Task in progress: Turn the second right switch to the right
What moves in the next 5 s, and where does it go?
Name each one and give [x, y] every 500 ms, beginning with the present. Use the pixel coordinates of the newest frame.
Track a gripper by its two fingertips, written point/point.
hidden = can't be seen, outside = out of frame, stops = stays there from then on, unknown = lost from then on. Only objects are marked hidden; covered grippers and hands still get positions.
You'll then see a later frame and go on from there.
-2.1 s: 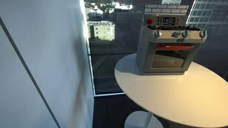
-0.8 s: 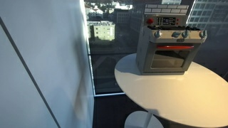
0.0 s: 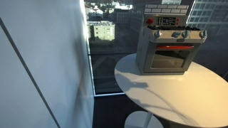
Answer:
gripper: outside outside outside [226, 9]/[206, 9] [218, 19]/[201, 17] [216, 24]/[200, 23] [214, 25]/[198, 24] [207, 29]/[193, 27] [203, 30]/[189, 28] [201, 31]/[187, 29] [197, 31]/[188, 30]

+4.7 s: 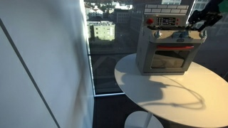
gripper: [198, 31]/[187, 30] [197, 32]/[187, 31] [196, 34]/[187, 32] [194, 34]/[187, 33] [191, 34]/[187, 33] [189, 34]/[187, 33] [190, 34]/[187, 33] [194, 33]/[185, 32] [193, 33]/[184, 32] [189, 33]/[185, 33] [188, 33]/[186, 32]

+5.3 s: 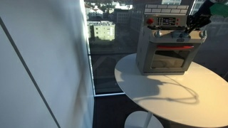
gripper: [188, 33]/[186, 32] [188, 33]/[186, 32] [188, 33]/[186, 32] [188, 33]/[186, 32] [188, 33]/[186, 32] [188, 34]/[186, 32] [190, 33]/[188, 31] [201, 34]/[192, 25] [214, 33]/[201, 23] [224, 31]/[208, 23] outside/[212, 25]

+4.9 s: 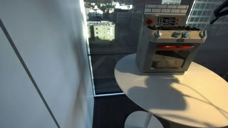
gripper: outside/[211, 24] outside/[213, 24] [227, 28]/[211, 25] [224, 31]/[208, 28] [223, 30]/[207, 28] [222, 32]/[207, 29] [220, 32]/[204, 30] [214, 34]/[205, 32] [213, 34]/[205, 33] [212, 35]/[205, 33] [210, 34]/[205, 33]

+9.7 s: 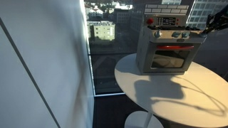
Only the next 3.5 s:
gripper: [206, 34]/[204, 33] [205, 34]/[204, 33] [205, 34]/[203, 33] [209, 35]/[203, 29] [215, 38]/[202, 29] [220, 40]/[205, 32] outside/[214, 37] outside/[227, 44]

